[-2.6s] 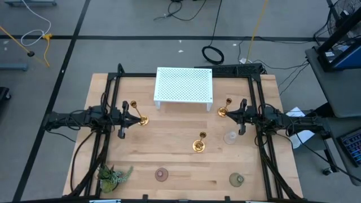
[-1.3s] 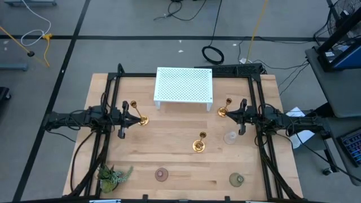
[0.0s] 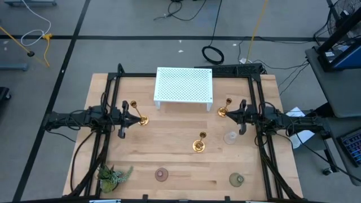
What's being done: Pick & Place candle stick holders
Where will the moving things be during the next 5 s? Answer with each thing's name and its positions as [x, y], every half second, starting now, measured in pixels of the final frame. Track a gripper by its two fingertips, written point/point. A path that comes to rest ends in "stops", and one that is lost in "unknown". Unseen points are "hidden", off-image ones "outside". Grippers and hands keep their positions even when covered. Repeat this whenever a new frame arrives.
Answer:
tall gold candlestick holder: [140, 114] [140, 114] [140, 114] [140, 114] [140, 114] [140, 114] [142, 114] [146, 112] [158, 99] [164, 77] [164, 68]
robot's left gripper: [141, 119]/[141, 120] [141, 121]/[141, 122] [137, 112]/[137, 118] [134, 111]/[133, 118] [135, 113]/[137, 118] [141, 111]/[143, 116] [143, 113]/[143, 113] [148, 110]/[148, 111] [162, 99]/[162, 99] [167, 74]/[167, 74] [165, 66]/[165, 66]
robot's right gripper: [226, 114]/[226, 114] [228, 111]/[228, 111] [230, 110]/[230, 109] stops

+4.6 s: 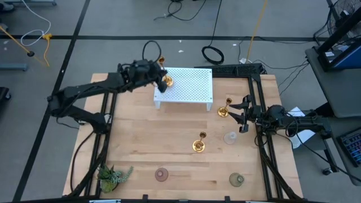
medium gold candlestick holder: [200, 143] [200, 143] [200, 143] [200, 143] [200, 143] [200, 143] [200, 143] [200, 142] [200, 140] [197, 127] [192, 104]
robot's left gripper: [166, 70]/[167, 71] [164, 65]/[165, 66] [164, 65]/[165, 66] [163, 64]/[166, 68] [158, 79]/[160, 84] [175, 119]/[173, 125] [190, 136]/[188, 141] [200, 140]/[199, 145] [202, 139]/[202, 141] [201, 136]/[201, 136] [189, 104]/[189, 105]
robot's right gripper: [228, 113]/[228, 107] [228, 113]/[228, 107] [228, 113]/[228, 107] [227, 114]/[228, 108] [227, 114]/[228, 108] [225, 117]/[225, 112] [223, 120]/[223, 115] stops

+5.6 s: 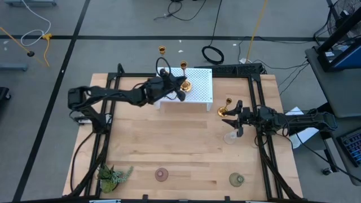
medium gold candlestick holder: [185, 78] [182, 72] stops
robot's left gripper: [186, 77]/[186, 77] [183, 70]/[183, 70] [182, 69]/[183, 70] [181, 67]/[182, 68] [181, 68]/[184, 72] [171, 75]/[174, 79] [158, 88]/[160, 93] [154, 95]/[156, 100] stops
robot's right gripper: [222, 120]/[223, 115] [222, 120]/[223, 115] [222, 120]/[223, 115] [222, 120]/[223, 115] [222, 121]/[222, 116] [221, 129]/[221, 124] [221, 116]/[223, 112] [224, 113]/[227, 108] [224, 108]/[227, 104] [226, 109]/[229, 106] [229, 105]/[233, 102]

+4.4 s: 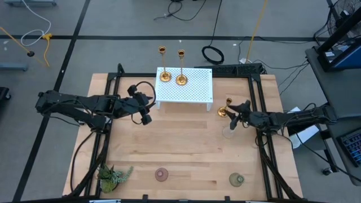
short gold candlestick holder: [225, 108] [225, 108] [225, 108] [227, 104] [226, 98] [228, 86] [218, 77] [200, 74] stops
robot's left gripper: [153, 98]/[155, 103] [153, 98]/[155, 103] [155, 96]/[157, 101] [155, 96]/[157, 102] [155, 96]/[157, 102] [155, 97]/[157, 102] [155, 96]/[157, 101] [155, 96]/[157, 101] [155, 96]/[157, 102] [156, 104]/[158, 110] [154, 123]/[155, 128]
robot's right gripper: [226, 109]/[229, 105] [229, 105]/[232, 102] [226, 105]/[230, 101] [229, 99]/[230, 98] [228, 95]/[228, 95] [237, 81]/[237, 80] [215, 73]/[216, 72] [202, 69]/[202, 69] [199, 71]/[201, 70] [204, 74]/[207, 70] [211, 100]/[214, 94]

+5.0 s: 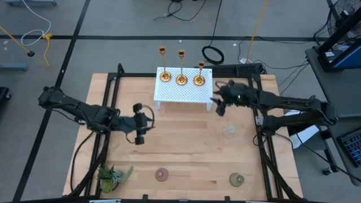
pink glass candle holder: [161, 175] [161, 175] [161, 175] [161, 175] [162, 175] [163, 176] [164, 176] [168, 170] [172, 164] [174, 162] [174, 162]
robot's left gripper: [155, 121]/[155, 127] [156, 147]/[154, 153] [157, 152]/[155, 157] [160, 167]/[157, 172] [162, 168]/[159, 173] [162, 170]/[157, 178] [167, 172]/[162, 181] [171, 165]/[166, 174] [175, 157]/[171, 166] [177, 153]/[172, 165] [181, 157]/[177, 167]
robot's right gripper: [211, 98]/[214, 93] [208, 111]/[209, 105] stops

